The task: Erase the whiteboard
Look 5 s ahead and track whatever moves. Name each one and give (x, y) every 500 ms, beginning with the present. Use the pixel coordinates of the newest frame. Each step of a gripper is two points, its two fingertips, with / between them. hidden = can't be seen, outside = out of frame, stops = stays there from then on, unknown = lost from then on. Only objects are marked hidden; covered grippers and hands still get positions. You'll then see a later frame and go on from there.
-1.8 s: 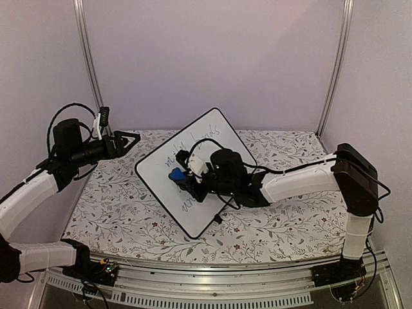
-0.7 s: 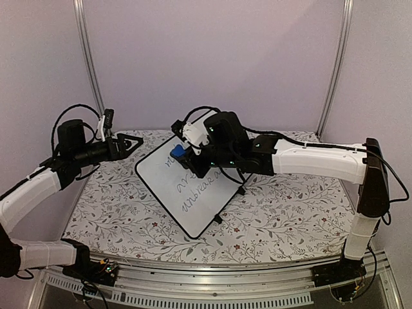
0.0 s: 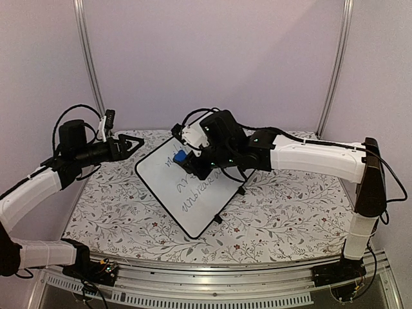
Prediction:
blue eraser: (183, 160) (175, 162) (172, 163) (172, 165) (171, 164) (168, 159) (162, 158) (165, 167) (170, 166) (172, 156) (176, 169)
robot's left gripper: (131, 144)/(143, 141) (131, 143)/(144, 141) (134, 145)/(145, 143) (144, 154)/(150, 153) (149, 158)/(152, 157) stops
robot's right gripper: (182, 165)/(187, 159) (174, 166)/(179, 161) (169, 165)/(174, 160) (168, 166)/(173, 160) (173, 170)/(177, 164) (167, 163)/(172, 158) (161, 166)/(166, 160) (166, 172)/(170, 167) (172, 175)/(176, 170) (171, 160)/(176, 155) (178, 175)/(183, 170)

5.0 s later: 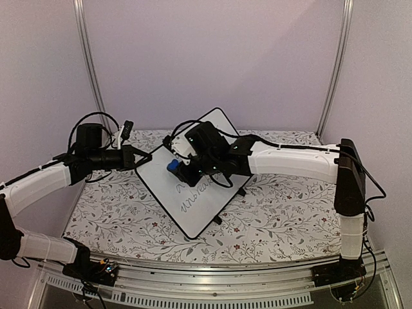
blue eraser: (176, 169) (178, 172) (182, 169) (183, 163) (180, 153) (186, 157) (186, 154) (190, 154) (198, 166) (190, 146) (203, 140)
robot's right gripper: (177, 174)/(181, 169) (180, 177)/(184, 172) (174, 162)/(179, 157) (185, 170)/(190, 166) (179, 153)/(183, 149) (190, 166)/(194, 162) (183, 153)/(188, 149) (189, 157)/(194, 153) (197, 170)/(202, 166) (189, 146)/(194, 143) (203, 152)/(207, 148)

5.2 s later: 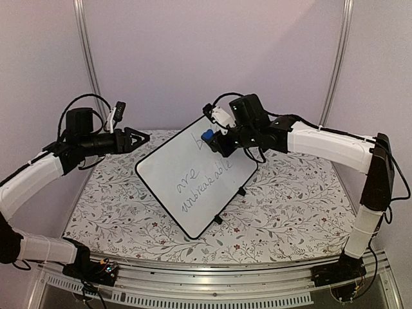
black-framed whiteboard: (199, 171) (199, 171) (199, 171) (199, 171) (196, 172) (195, 174) (194, 176) stops
blue eraser: (210, 140) (221, 143) (225, 137) (220, 140) (218, 138) (210, 139) (201, 140) (194, 141) (193, 143) (193, 146) (196, 150)
robot's left gripper: (141, 139)/(149, 138) (156, 126)/(169, 122) (170, 135)/(178, 134) (175, 143)/(179, 142) (175, 142)/(175, 142) (170, 147)/(170, 146) (170, 148)/(170, 148) stops
robot's right gripper: (209, 143)/(214, 139) (220, 146)/(225, 142) (224, 140)/(229, 136) (219, 143)/(225, 139) (217, 142)/(223, 137) (213, 138)/(218, 134) (202, 137)/(207, 134) (193, 143)/(198, 139) (191, 145)/(196, 141) (192, 149)/(197, 145) (196, 154)/(200, 150)

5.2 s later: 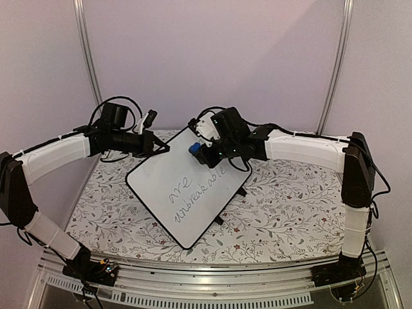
blue eraser: (197, 152) (201, 158) (203, 161) (195, 145) (203, 158) (205, 157) (199, 146) (208, 158) (204, 150) (202, 145) (206, 149)
robot's right gripper: (197, 156)/(202, 152) (201, 162)/(205, 158) (202, 164)/(207, 160) (194, 148)/(198, 144) (203, 162)/(207, 158) (203, 158)/(208, 154) (198, 149)/(203, 145) (208, 162)/(213, 158) (200, 146)/(205, 142) (205, 153)/(210, 149) (207, 157)/(211, 153)

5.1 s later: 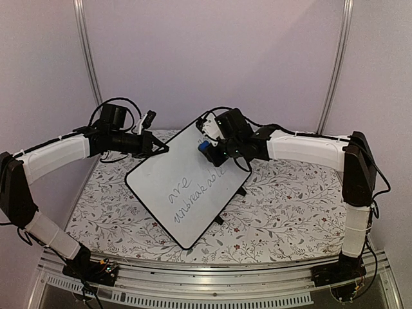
blue eraser: (207, 150) (205, 148) (205, 149) (199, 141) (201, 144) (204, 148) (204, 148) (205, 149) (198, 139) (206, 149) (204, 145)
robot's right gripper: (204, 154)/(209, 150) (203, 155)/(207, 151) (206, 156)/(211, 152) (196, 140)/(201, 136) (207, 160)/(212, 157) (199, 145)/(204, 141) (206, 157)/(210, 153) (201, 147)/(205, 143) (197, 144)/(201, 141) (210, 160)/(215, 157) (201, 141)/(205, 138)

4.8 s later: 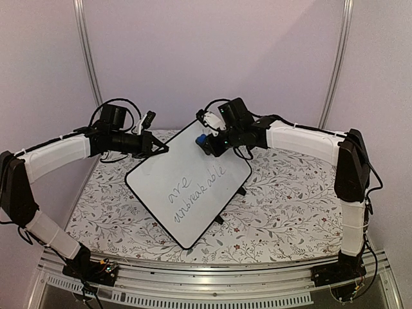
blue eraser: (203, 144) (206, 146) (214, 156) (200, 133) (197, 134) (184, 147) (201, 136) (212, 143) (211, 144) (211, 147) (212, 151)
robot's right gripper: (203, 147)/(208, 143) (206, 150)/(210, 147) (213, 159)/(217, 156) (199, 135)/(204, 132) (194, 139)/(199, 136) (183, 152)/(187, 148) (201, 138)/(206, 135) (210, 147)/(215, 144) (212, 151)/(216, 149) (204, 143)/(208, 140) (210, 152)/(214, 149)

